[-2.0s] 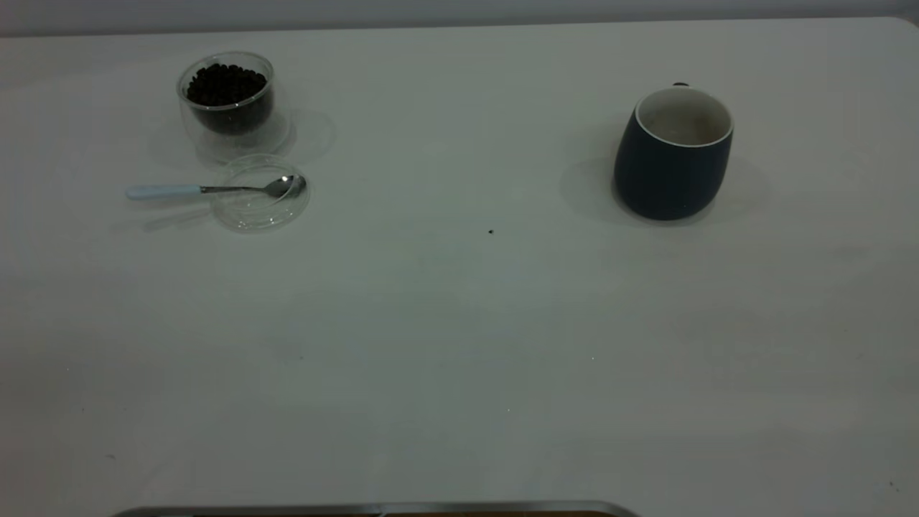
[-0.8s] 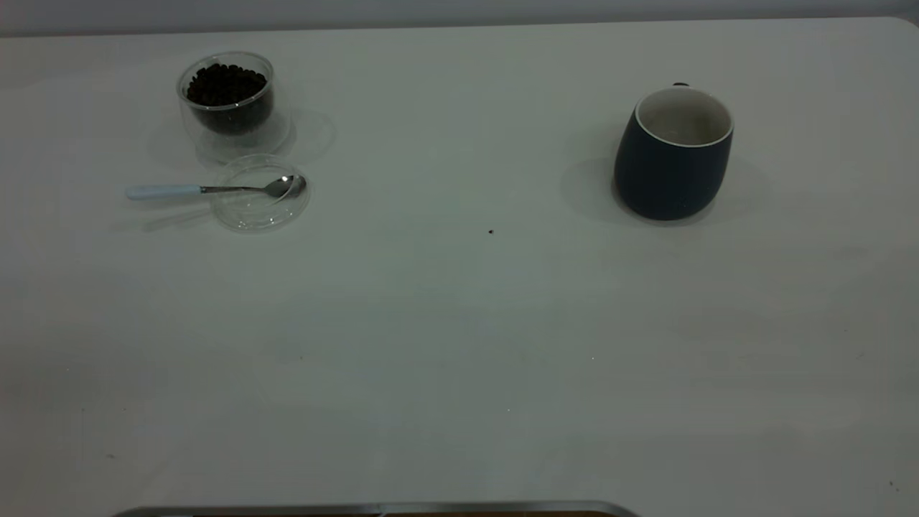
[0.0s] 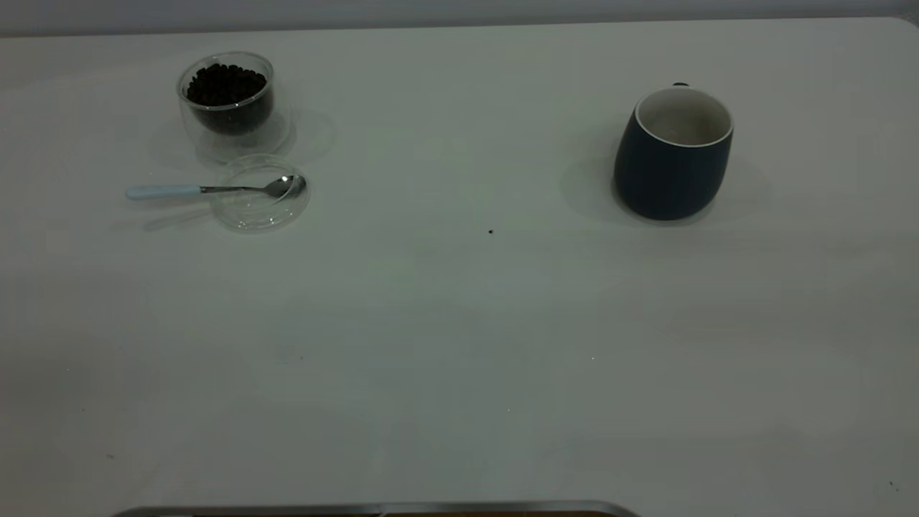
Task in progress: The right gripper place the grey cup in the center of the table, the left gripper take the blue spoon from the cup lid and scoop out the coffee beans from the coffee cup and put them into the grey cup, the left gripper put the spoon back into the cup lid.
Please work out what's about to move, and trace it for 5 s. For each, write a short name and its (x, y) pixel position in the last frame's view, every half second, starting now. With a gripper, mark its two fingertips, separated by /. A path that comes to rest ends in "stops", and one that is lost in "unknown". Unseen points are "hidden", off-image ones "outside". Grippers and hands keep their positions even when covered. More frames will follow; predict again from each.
dark grey mug: (673, 152) (673, 152) (673, 152) (631, 149) (570, 145) (508, 141) stops
robot's right gripper: outside outside outside (838, 170)/(855, 126) (725, 157)/(733, 108) (561, 168)/(566, 112) outside outside outside outside outside

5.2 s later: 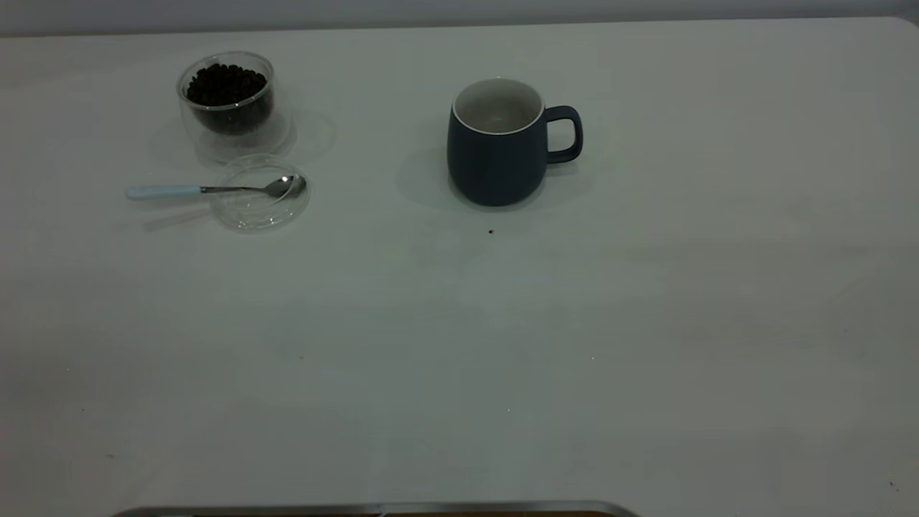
robot's left gripper: outside outside outside outside outside outside outside (2, 82)/(11, 19) (49, 178)/(55, 125) (82, 221)/(87, 170) (145, 215)/(151, 166)

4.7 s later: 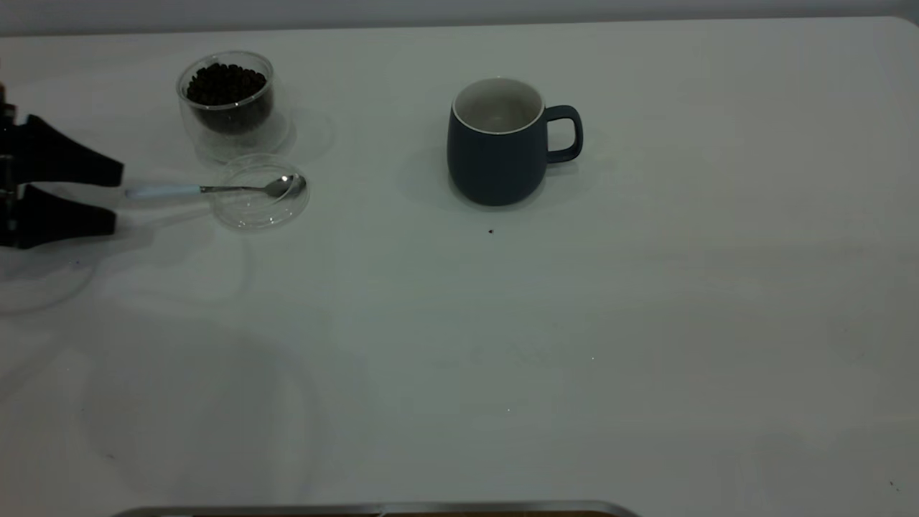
blue-handled spoon: (217, 190) (218, 186) (219, 183) (211, 155) (190, 96) (170, 37) (138, 17) (158, 39) (174, 47) (178, 69) (177, 75)
robot's left gripper: (104, 221)/(110, 172) (160, 205)/(165, 157) (163, 191)/(166, 167) (164, 178)/(165, 169) (131, 159)/(132, 149) (69, 67)/(70, 59) outside (101, 17)/(106, 18) (116, 16)/(121, 18) (133, 52)/(138, 51) (131, 54)/(137, 49)

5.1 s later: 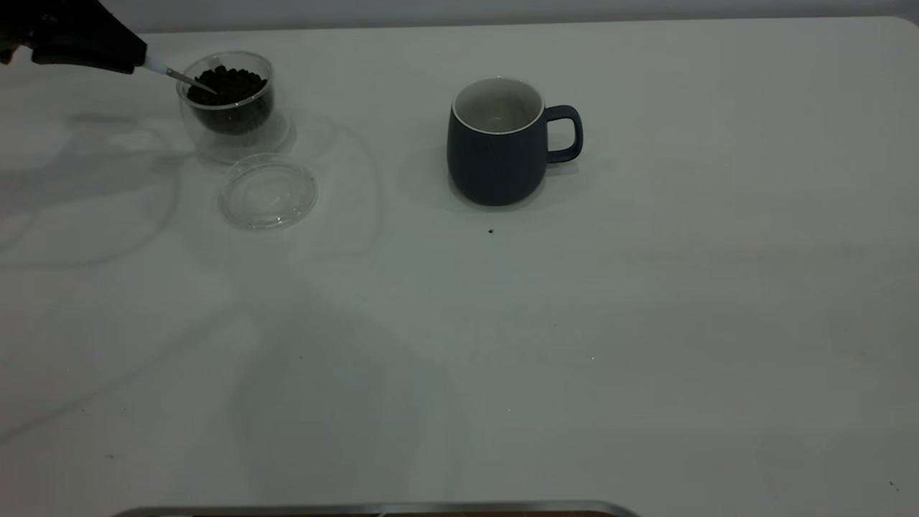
blue-handled spoon: (177, 75) (165, 77) (160, 75) (159, 79) (155, 67) (156, 58) (209, 54) (282, 49) (361, 49) (423, 63) (431, 48)
spoonful of coffee beans: (233, 90) (231, 90) (229, 87) (230, 83) (228, 68) (227, 59) (279, 56) (354, 53) (434, 56) (494, 74) hidden
robot's left gripper: (128, 55)/(134, 49) (117, 64)/(122, 55) (114, 68)/(117, 58) (102, 73)/(104, 62) (91, 67)/(91, 55) (84, 60)/(83, 49) (132, 52)/(132, 41) (219, 47)/(220, 35) (299, 43)/(299, 32) (359, 55)/(361, 43) (371, 63)/(374, 55)

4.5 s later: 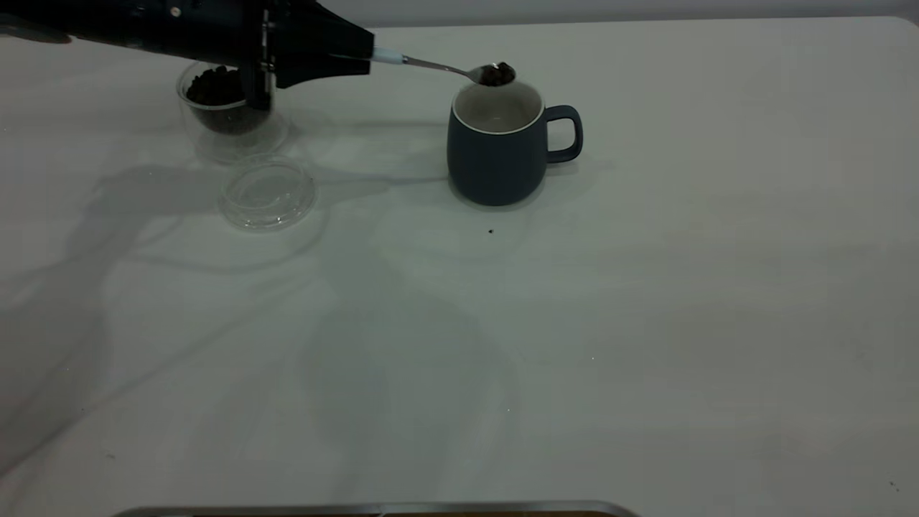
blue-handled spoon: (425, 63) (431, 48) (438, 32) (398, 30) (313, 43) (220, 88) (159, 130) (162, 159) (178, 177) (207, 180) (219, 187)
robot's left gripper: (361, 55)/(362, 44) (371, 63)/(374, 55) (371, 56)/(374, 54) (335, 22)/(336, 14) (241, 9)/outside (142, 78)/(142, 68) (77, 110)/(78, 100) (93, 163)/(95, 153) (110, 171)/(112, 161) (161, 183)/(163, 174) (173, 184)/(175, 174)

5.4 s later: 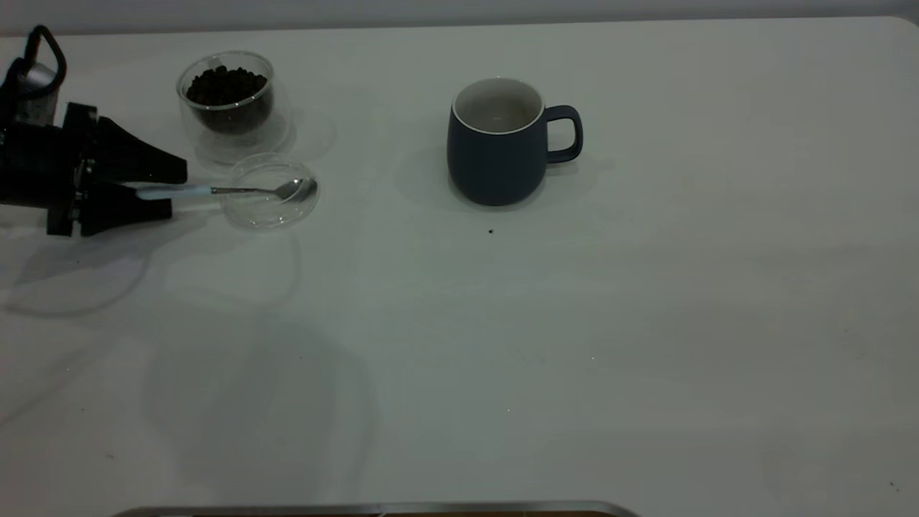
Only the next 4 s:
robot's left gripper: (163, 205)/(177, 169) (75, 111)/(99, 81) outside outside outside outside outside outside outside

